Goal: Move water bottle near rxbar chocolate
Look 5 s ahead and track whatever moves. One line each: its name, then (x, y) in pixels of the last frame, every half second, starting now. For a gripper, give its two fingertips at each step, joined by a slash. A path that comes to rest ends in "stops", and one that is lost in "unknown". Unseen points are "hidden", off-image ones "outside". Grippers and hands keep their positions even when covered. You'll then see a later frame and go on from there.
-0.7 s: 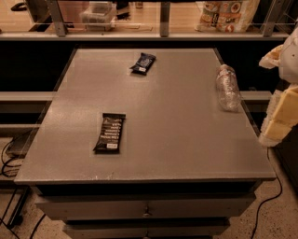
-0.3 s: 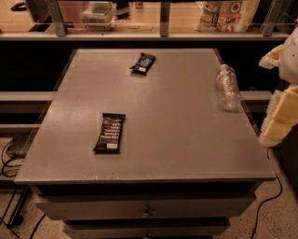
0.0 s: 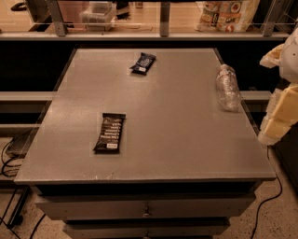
clear plastic water bottle: (228, 88) (228, 88) (228, 88) (228, 88) (228, 88) (228, 88) (228, 88) (228, 88) (228, 87) (227, 86) (220, 81)
robot gripper with yellow fingers: (265, 140)/(262, 63) (260, 136)/(260, 60) (248, 125)/(257, 52) (237, 111)/(257, 43) (230, 104)/(256, 42) (225, 101)/(254, 45) (215, 94)/(250, 51) (206, 88)/(244, 58) (206, 89)/(238, 66) (211, 91)/(229, 75) (213, 87)/(221, 75)

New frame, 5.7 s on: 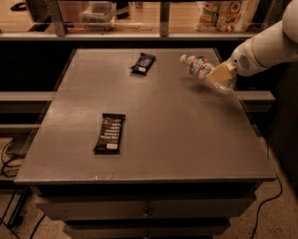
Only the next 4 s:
clear plastic water bottle: (209, 74) (191, 64) (183, 60) (178, 65) (168, 79) (159, 94) (143, 108) (137, 114) (144, 114)
robot gripper with yellow fingers: (209, 78)/(216, 68) (195, 70)/(202, 57) (188, 67)/(195, 53) (183, 71)/(189, 58) (175, 85)/(181, 72) (166, 99)/(172, 86) (152, 114)/(158, 100) (143, 121)/(151, 102) (141, 133)/(161, 88)

